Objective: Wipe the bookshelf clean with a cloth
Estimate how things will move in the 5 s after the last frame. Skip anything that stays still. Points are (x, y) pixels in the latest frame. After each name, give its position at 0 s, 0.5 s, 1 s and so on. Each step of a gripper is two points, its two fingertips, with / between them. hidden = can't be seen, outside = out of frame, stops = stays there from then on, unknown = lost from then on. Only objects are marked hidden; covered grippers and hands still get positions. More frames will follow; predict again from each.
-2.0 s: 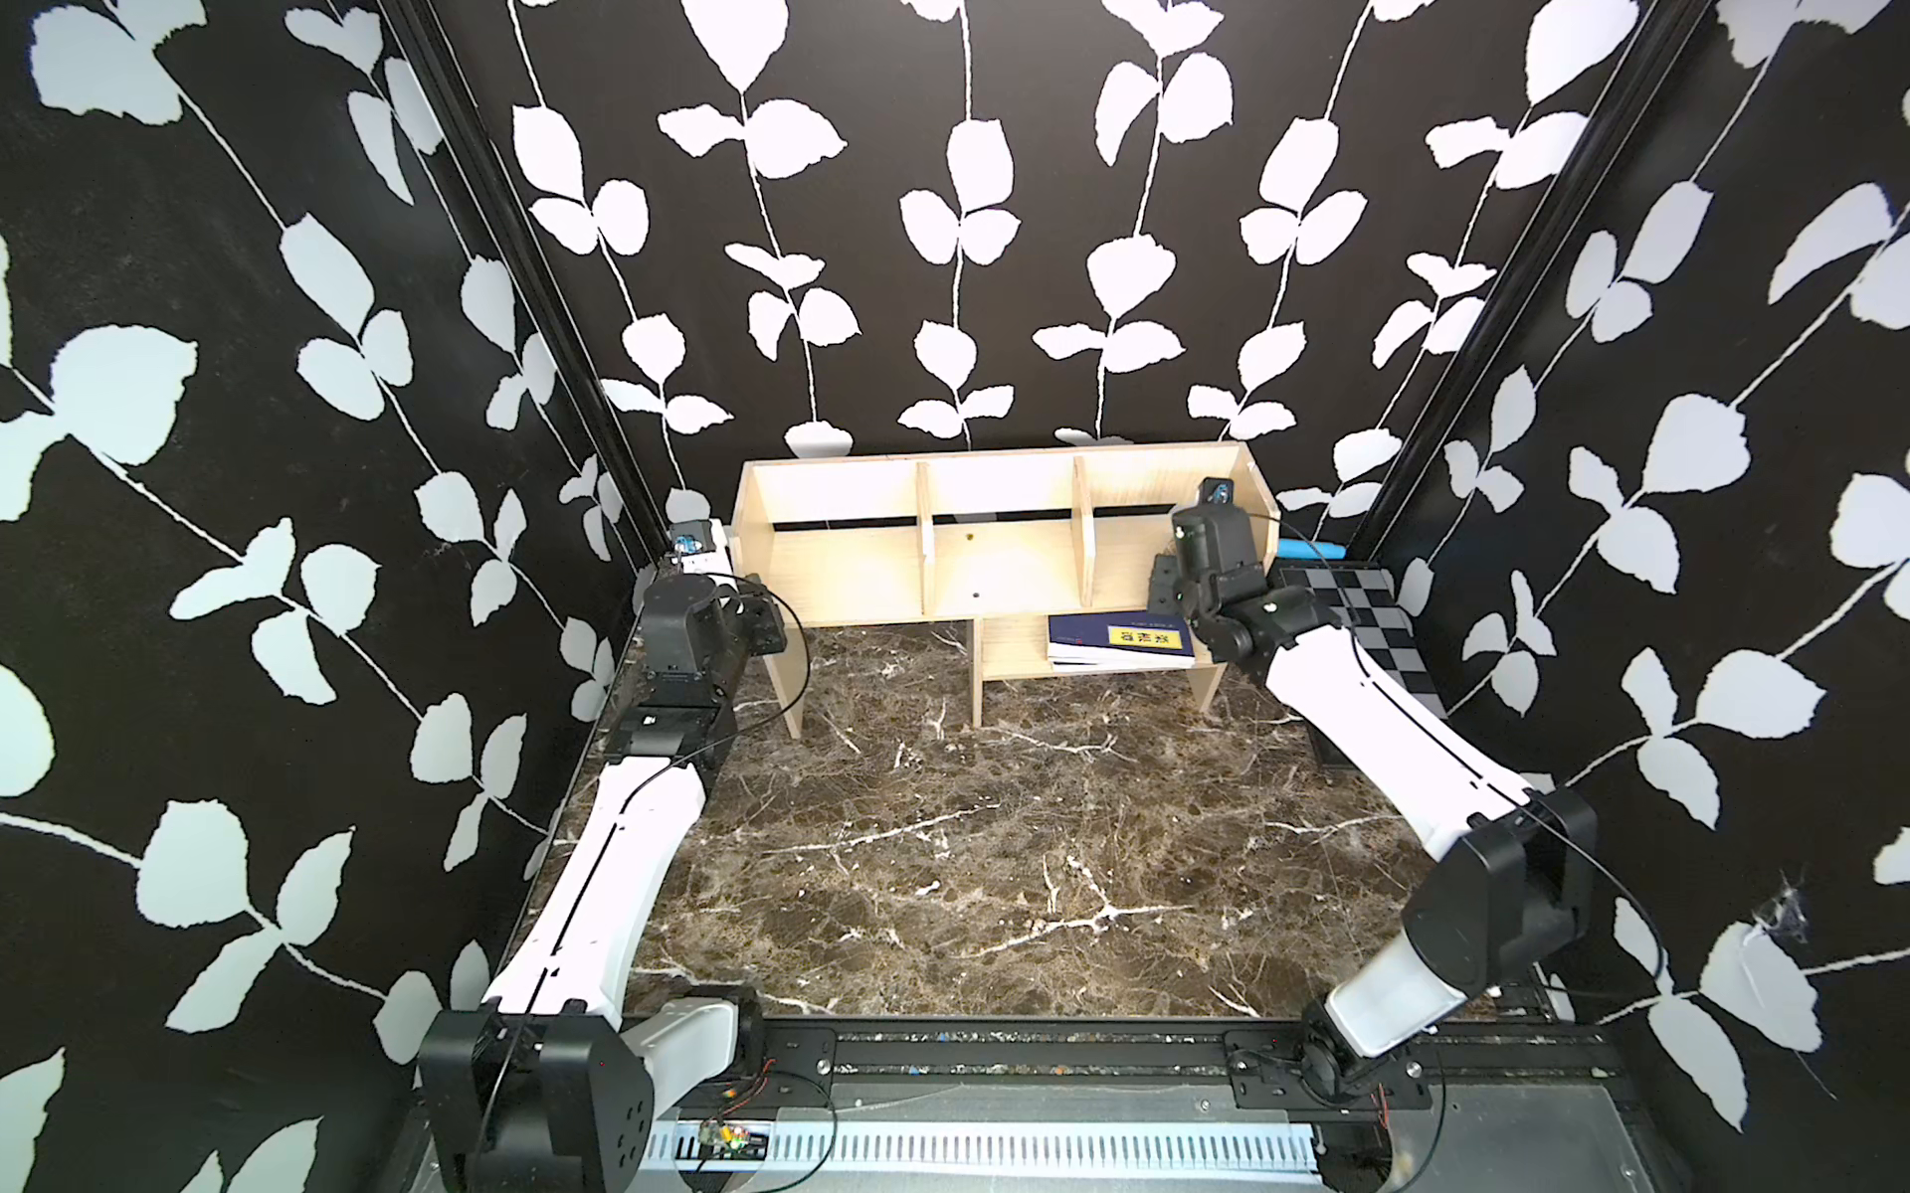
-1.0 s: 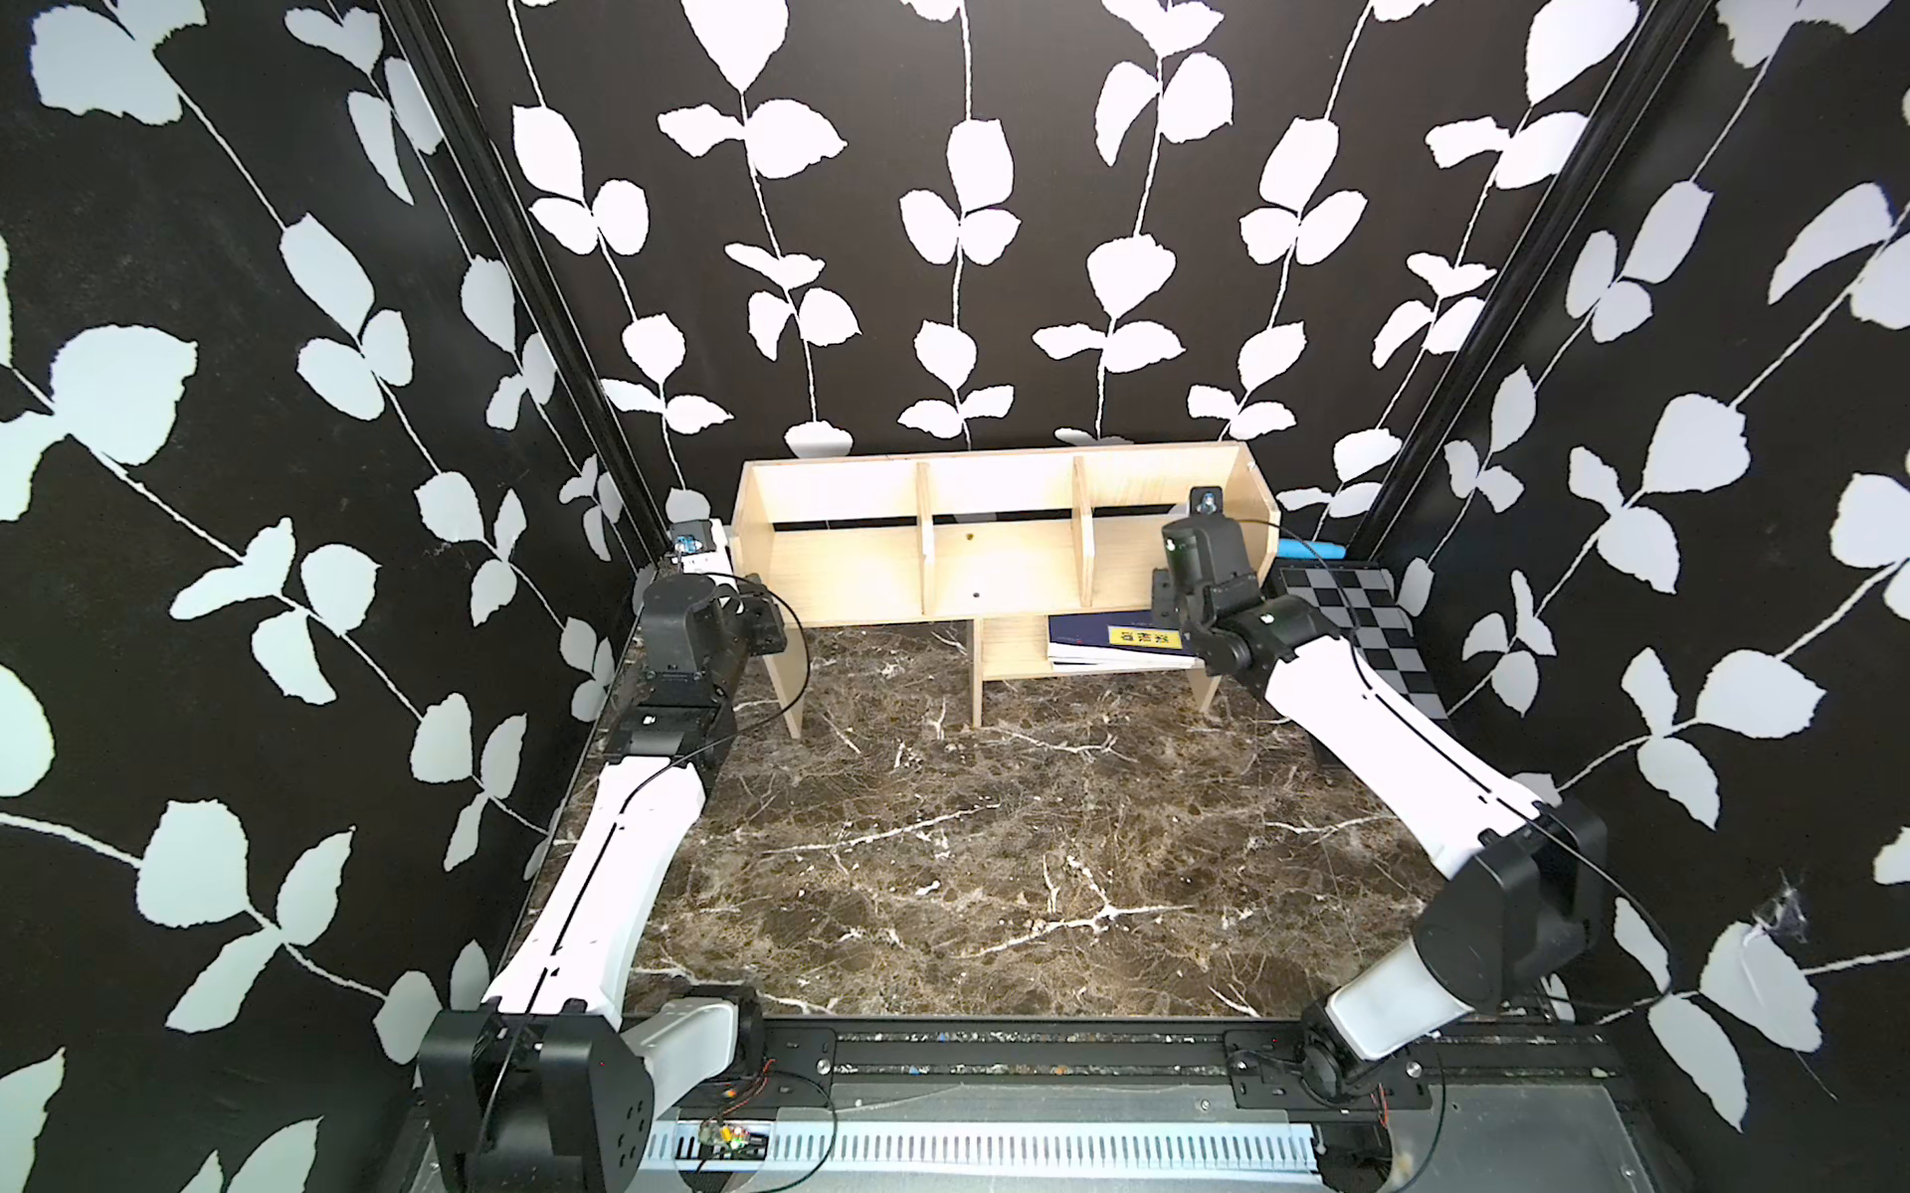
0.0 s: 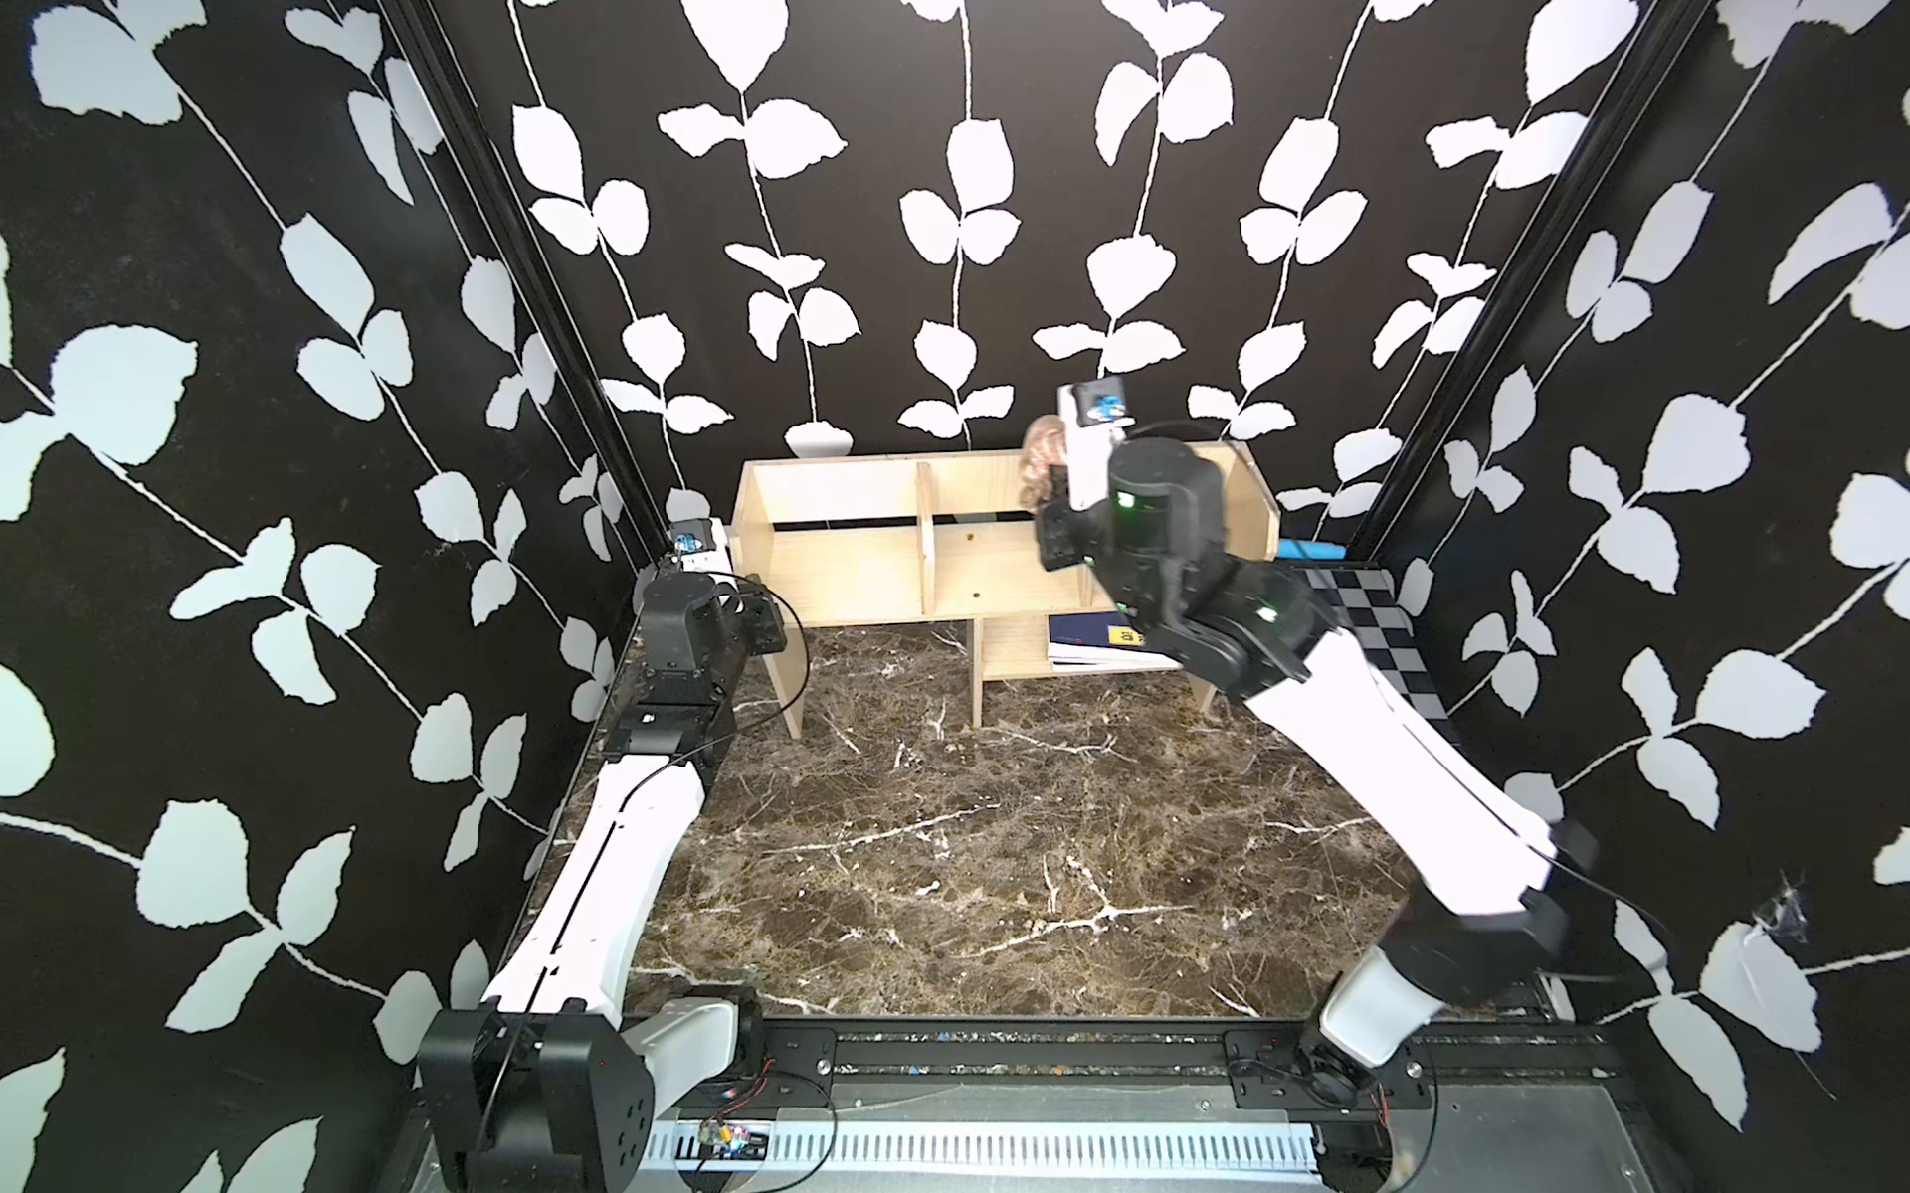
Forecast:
striped pinkish-brown cloth: (1050, 465) hidden hidden (994, 555) (976, 555) hidden hidden hidden hidden (936, 575) (870, 568)
robot's right gripper: (1056, 469)/(1062, 468) (1021, 517)/(1026, 515) (1036, 522)/(1041, 521) (988, 555)/(993, 555) (961, 560)/(965, 560) (1024, 536)/(1029, 536) (953, 557)/(958, 556) (972, 533)/(976, 533) (1013, 576)/(1017, 575) (890, 538)/(895, 536) (843, 566)/(848, 564)

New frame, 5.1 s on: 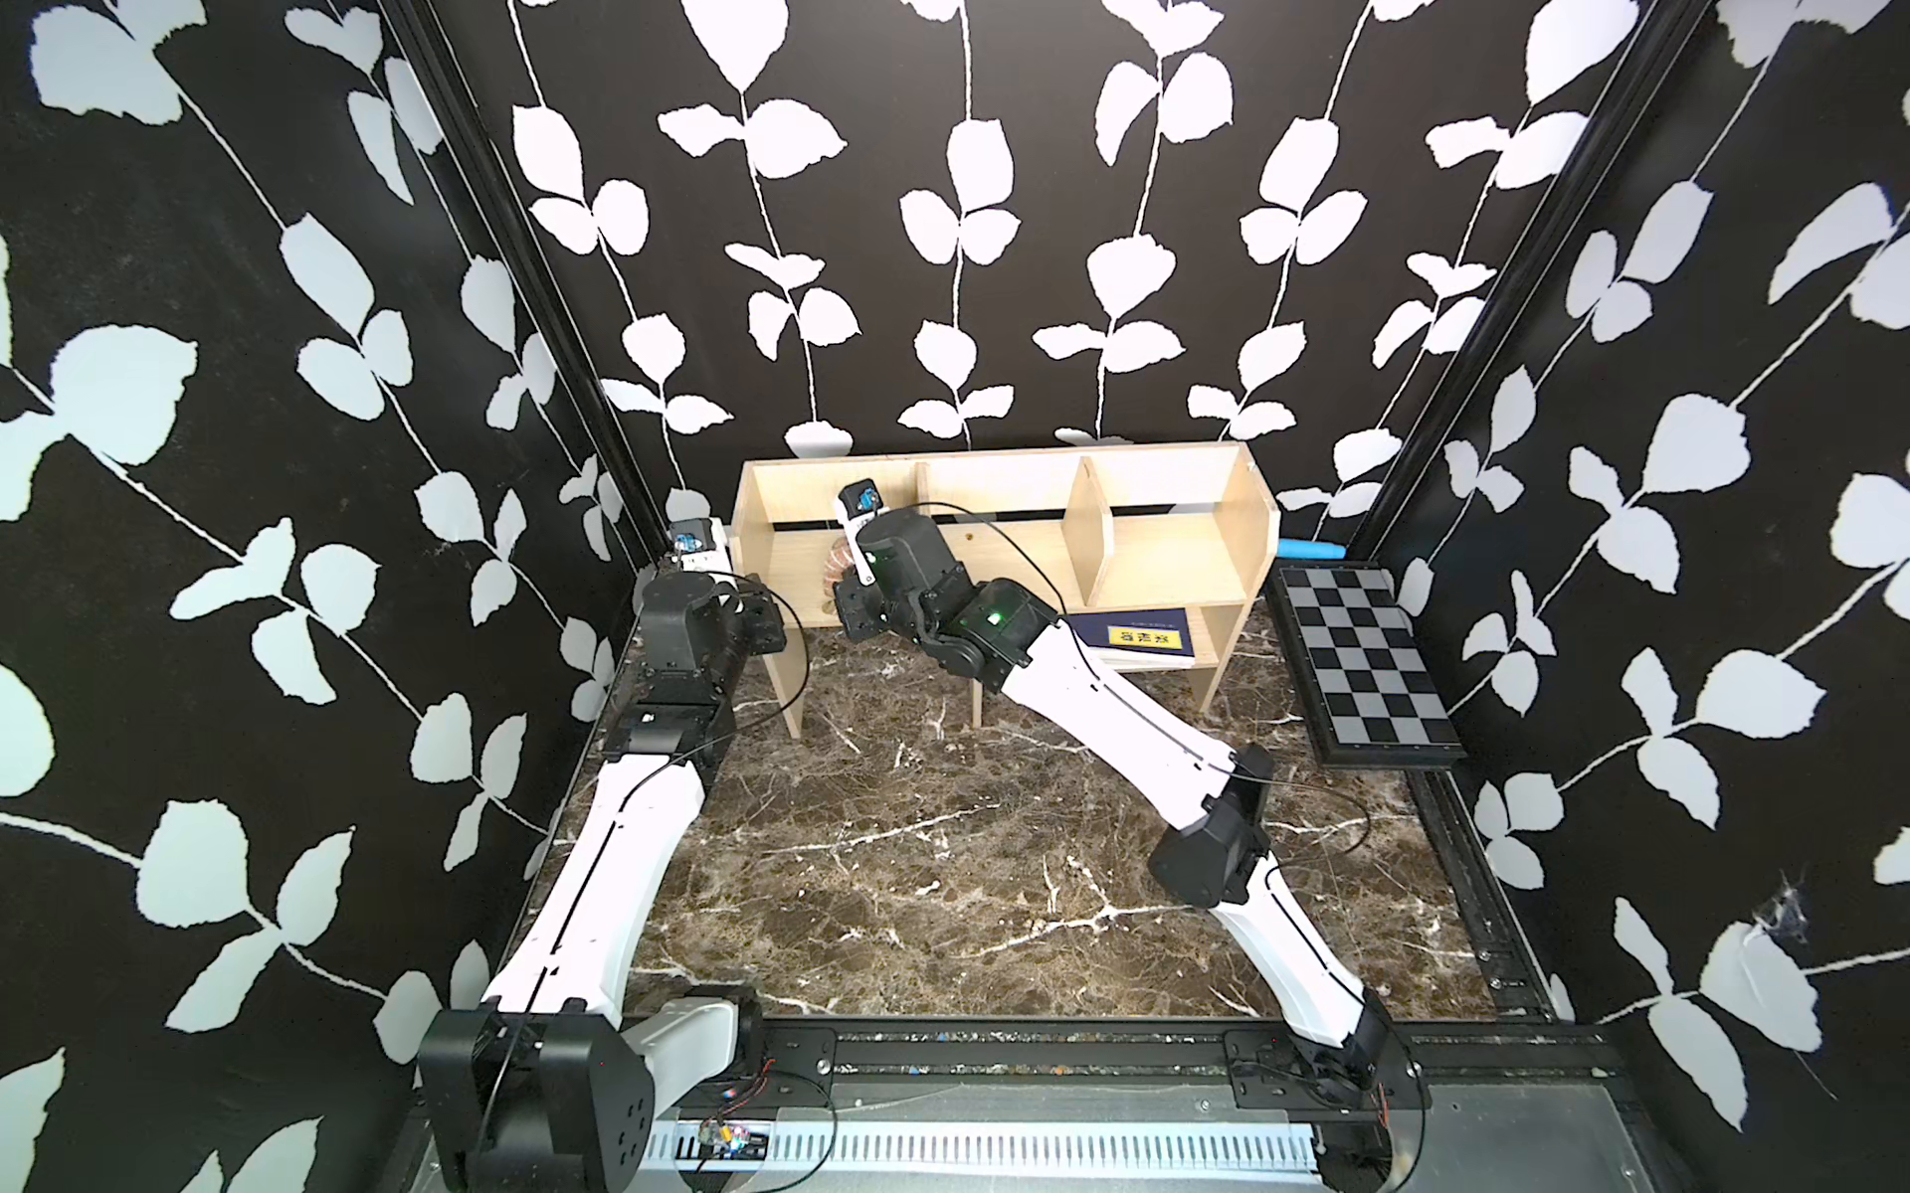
striped pinkish-brown cloth: (856, 567) (830, 611) (851, 692) (868, 743) stops
light wooden bookshelf: (1006, 561) (1006, 561) (1001, 562) (996, 564) (990, 562) (989, 571) (1000, 597) stops
robot's left gripper: (747, 582)/(755, 580) (747, 582)/(755, 580) (746, 582)/(753, 581) (737, 611)/(755, 607) (738, 610)/(749, 607) (728, 592)/(738, 589) (706, 629)/(760, 619) (774, 761)/(825, 755) (839, 808)/(888, 793) (866, 754)/(886, 749) (874, 759)/(875, 759)
robot's right gripper: (847, 576)/(851, 574) (807, 607)/(867, 573) (837, 589)/(916, 542) (1159, 519)/(1256, 511) (1220, 514)/(1276, 517) (1229, 545)/(1238, 545) (1264, 600)/(1274, 601) stops

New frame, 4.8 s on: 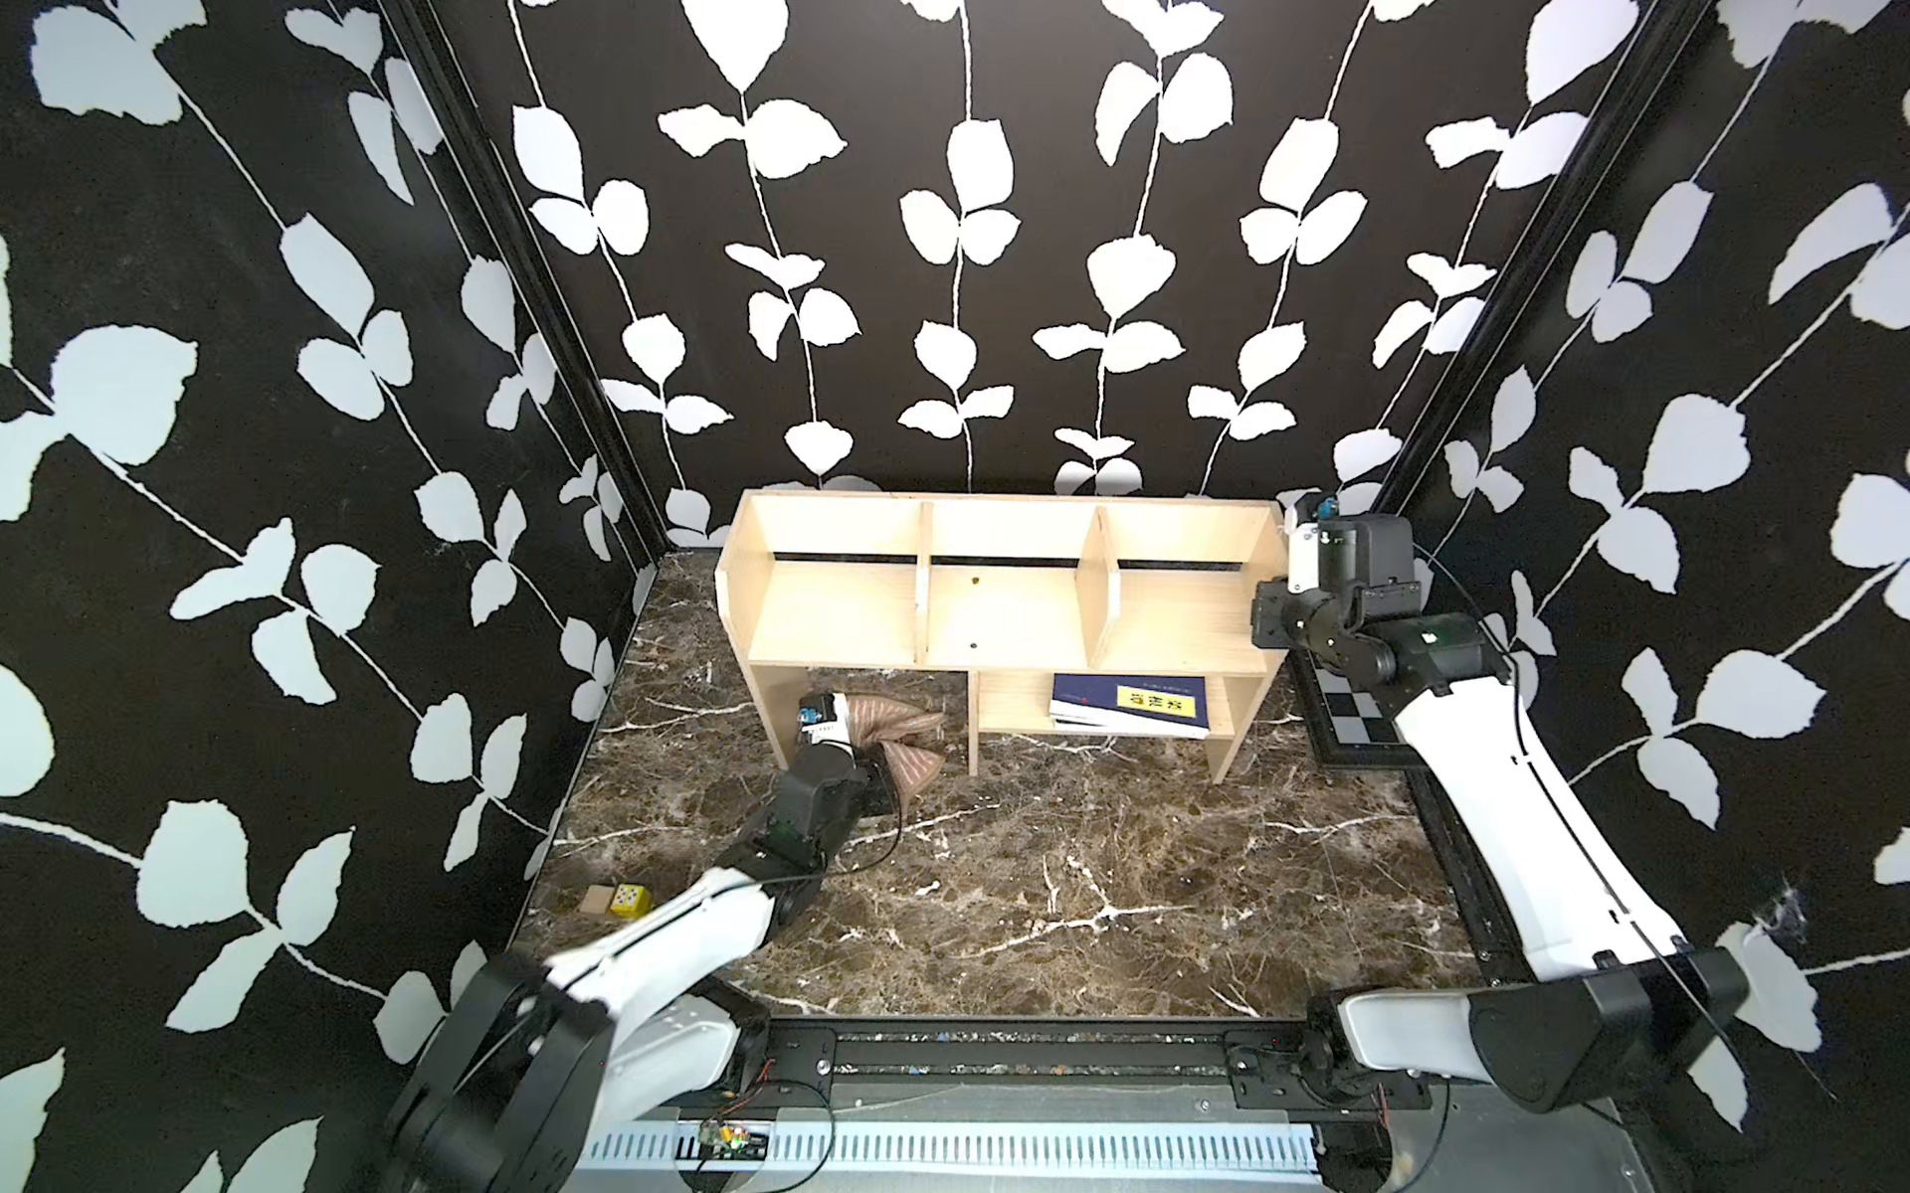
striped pinkish-brown cloth: (883, 746) (859, 767) (868, 644) (863, 638) (860, 609) (841, 608) (854, 619) (844, 619) (806, 630) (853, 623) (842, 589)
robot's left gripper: (879, 748)/(880, 748) (841, 718)/(842, 718) (874, 578)/(876, 579) (828, 620)/(872, 615) (860, 579)/(862, 578) (841, 580)/(843, 580) (859, 601)/(860, 600) (856, 583)/(857, 583) (801, 590)/(803, 590) (899, 585)/(900, 585) (806, 525)/(807, 525)

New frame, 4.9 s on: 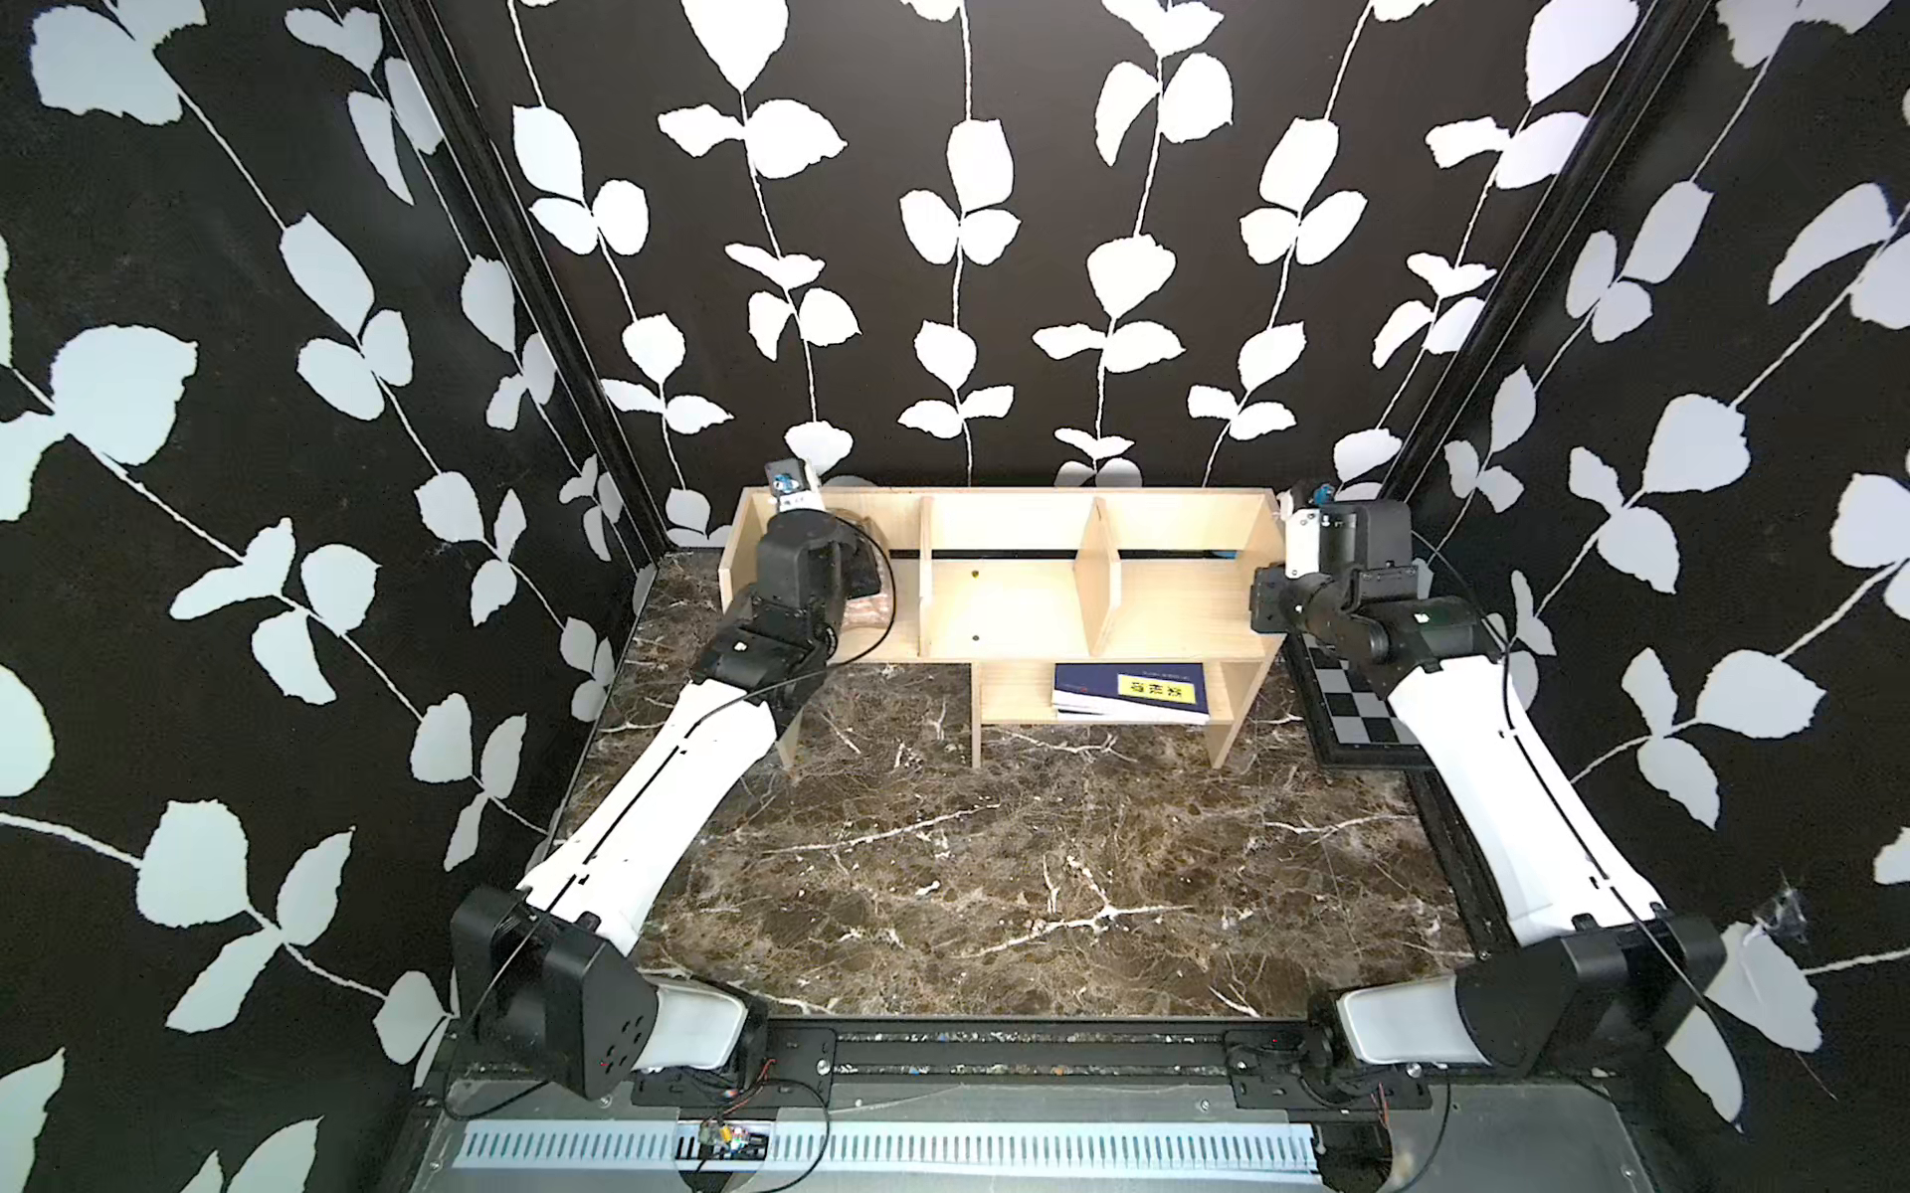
striped pinkish-brown cloth: (845, 585) (832, 606) (848, 613) (839, 595) (833, 586) (839, 641) (853, 763) (882, 826) stops
robot's left gripper: (831, 527)/(833, 527) (809, 593)/(810, 593) (863, 580)/(864, 579) (853, 558)/(855, 558) (820, 528)/(822, 527) (833, 595)/(835, 595) (863, 731)/(864, 731) (817, 729)/(890, 719) (604, 739)/(688, 704) (658, 720)/(736, 698) (700, 735)/(773, 725)
robot's right gripper: (1259, 585)/(1269, 585) (1259, 586)/(1269, 586) (1251, 570)/(1261, 570) (1254, 578)/(1264, 578) (1258, 581)/(1267, 581) (1233, 591)/(1319, 594) (1292, 716)/(1382, 738) (1321, 795)/(1401, 841) (1367, 757)/(1448, 799) (1271, 735)/(1346, 752) (1254, 710)/(1328, 721)

